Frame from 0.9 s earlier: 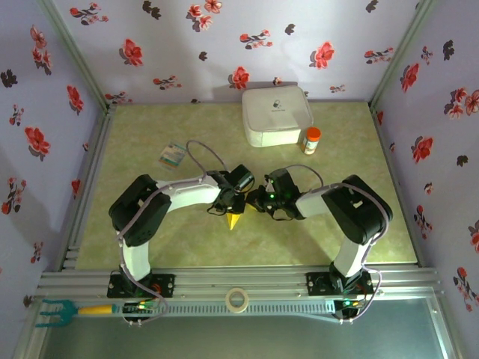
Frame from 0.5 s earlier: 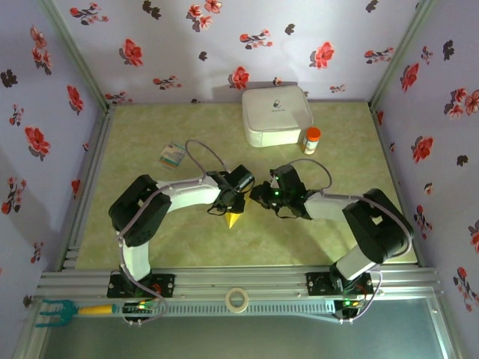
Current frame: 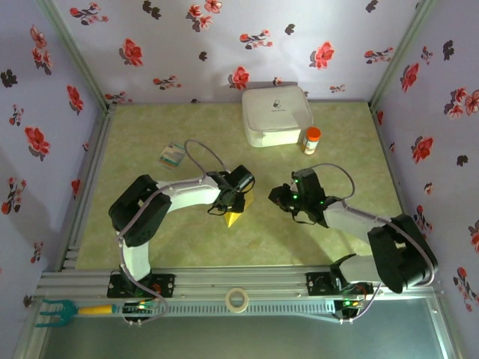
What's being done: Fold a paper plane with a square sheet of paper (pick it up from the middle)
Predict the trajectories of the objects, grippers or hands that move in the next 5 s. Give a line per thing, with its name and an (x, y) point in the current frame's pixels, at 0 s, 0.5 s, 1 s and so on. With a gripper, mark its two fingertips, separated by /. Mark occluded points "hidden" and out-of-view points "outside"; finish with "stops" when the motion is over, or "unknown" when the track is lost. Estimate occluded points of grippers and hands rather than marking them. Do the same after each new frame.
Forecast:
robot's left gripper: (231, 204)/(239, 205) (228, 202)/(239, 202) (216, 192)/(228, 190) (212, 191)/(221, 189) (220, 190)/(225, 189) (221, 193)/(221, 193) (212, 197)/(212, 197) (210, 202)/(216, 197) (171, 177)/(195, 168) (123, 168)/(151, 162) (127, 174)/(154, 170)
robot's right gripper: (270, 192)/(272, 194) (276, 192)/(279, 194) (279, 193)/(283, 196) (279, 193)/(283, 196) (278, 195)/(282, 197) (278, 195)/(282, 198) (278, 195)/(282, 198) (279, 196)/(284, 199) (317, 165)/(342, 172) (331, 167)/(354, 171) (324, 165)/(347, 169)

